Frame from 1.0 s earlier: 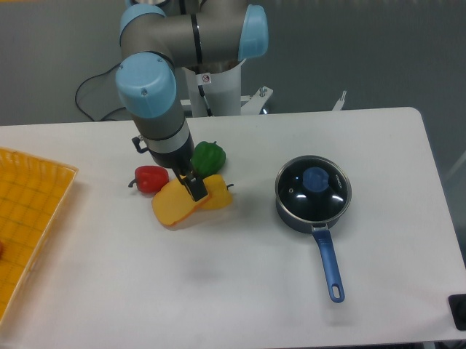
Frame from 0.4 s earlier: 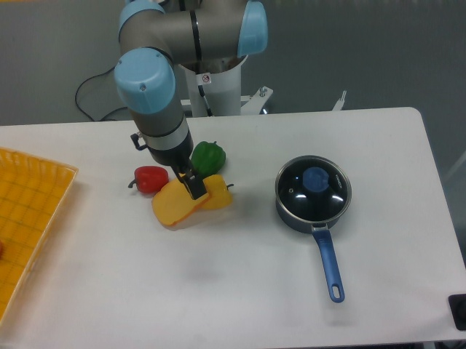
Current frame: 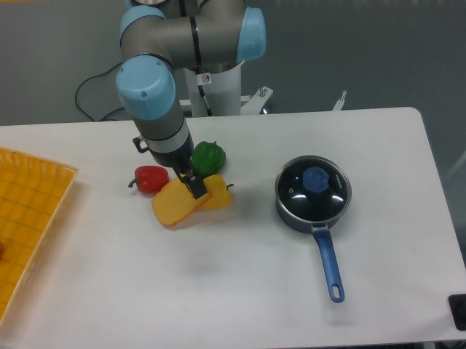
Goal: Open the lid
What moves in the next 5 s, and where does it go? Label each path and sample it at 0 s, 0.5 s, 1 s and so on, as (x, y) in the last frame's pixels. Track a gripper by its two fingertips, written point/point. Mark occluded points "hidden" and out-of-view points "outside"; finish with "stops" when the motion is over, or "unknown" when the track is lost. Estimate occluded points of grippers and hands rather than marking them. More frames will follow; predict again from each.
gripper: (197, 193)/(175, 163) (196, 190)/(173, 160) (202, 192)/(178, 165) (220, 196)/(199, 165) (230, 198)/(217, 162) (251, 198)/(246, 159) (272, 195)/(269, 157) (296, 195)/(296, 157) (313, 204)/(312, 167) (319, 204)/(318, 167) (323, 199)/(323, 164)

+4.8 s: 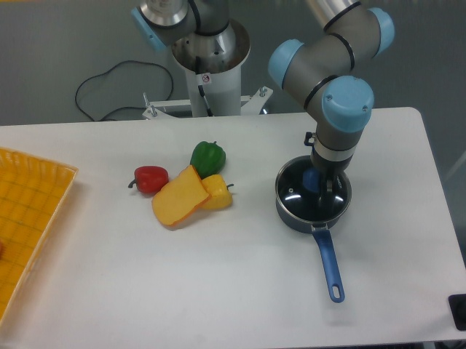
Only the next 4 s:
glass lid with blue knob: (313, 189) (313, 189) (313, 189) (313, 190) (314, 193) (316, 192) (316, 189) (300, 182) (266, 180)
gripper: (323, 199)/(323, 164) (321, 201)/(321, 165) (319, 202)/(319, 166) (318, 201)/(318, 168) (318, 197)/(319, 173) (322, 193)/(322, 177) (322, 191)/(321, 174) (309, 184)/(304, 167) (275, 174)/(267, 158)

